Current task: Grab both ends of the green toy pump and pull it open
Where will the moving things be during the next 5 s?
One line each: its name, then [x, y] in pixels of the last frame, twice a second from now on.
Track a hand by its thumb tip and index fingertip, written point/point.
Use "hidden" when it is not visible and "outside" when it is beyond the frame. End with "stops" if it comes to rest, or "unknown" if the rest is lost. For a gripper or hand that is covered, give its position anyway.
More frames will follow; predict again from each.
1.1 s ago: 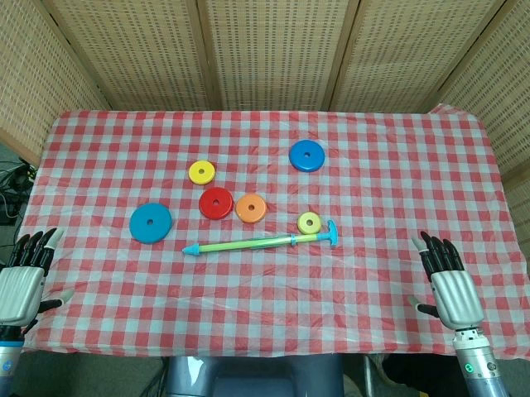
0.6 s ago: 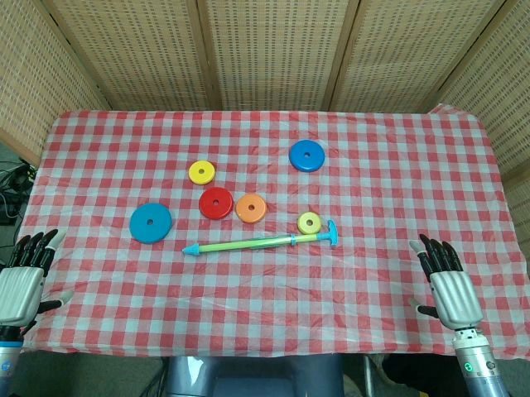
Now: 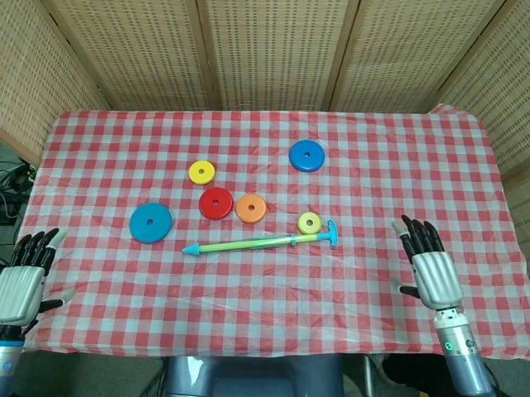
green toy pump: [263, 242] [263, 242] [263, 242] [263, 242] [264, 242] [265, 243] [261, 238] [260, 224] stops
left robot hand: [74, 291]/[65, 231] [75, 289]/[67, 229] [75, 287]/[67, 227] [73, 285]/[64, 225] [77, 284]/[68, 223] [76, 283]/[68, 224] [81, 281]/[75, 222] [110, 255]/[110, 204] [145, 231]/[149, 202] [169, 230]/[174, 205] [179, 230]/[183, 206]
right robot hand: [392, 280]/[393, 222] [353, 262]/[351, 230] [320, 255]/[316, 234] [316, 247]/[313, 228] [322, 243]/[320, 227] [325, 244]/[323, 228] [326, 238]/[324, 222] [328, 229]/[328, 213] stops

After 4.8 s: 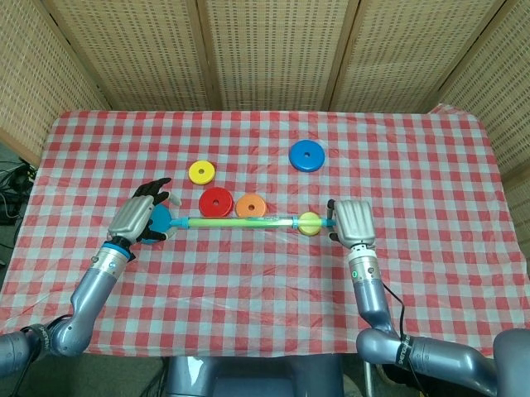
green toy pump: [260, 222] [262, 219] [262, 221] [264, 223] [264, 223] [263, 222] [262, 221] [266, 224] [271, 234] [268, 241] [268, 241]
left robot hand: [176, 228]/[180, 204] [185, 234]/[190, 208] [190, 232]/[195, 210] [192, 233]/[196, 213] [187, 233]/[191, 215] [169, 233]/[173, 216] [143, 232]/[147, 216] [137, 234]/[141, 214] [135, 236]/[135, 197] [114, 251]/[104, 196] [86, 274]/[71, 215]
right robot hand: [329, 231]/[330, 215] [330, 232]/[330, 216] [329, 232]/[331, 217] [333, 232]/[335, 217] [340, 231]/[341, 216] [353, 229]/[356, 215] [371, 227]/[375, 213] [380, 227]/[383, 212] [386, 234]/[390, 204] [394, 253]/[398, 200] [404, 271]/[407, 215]

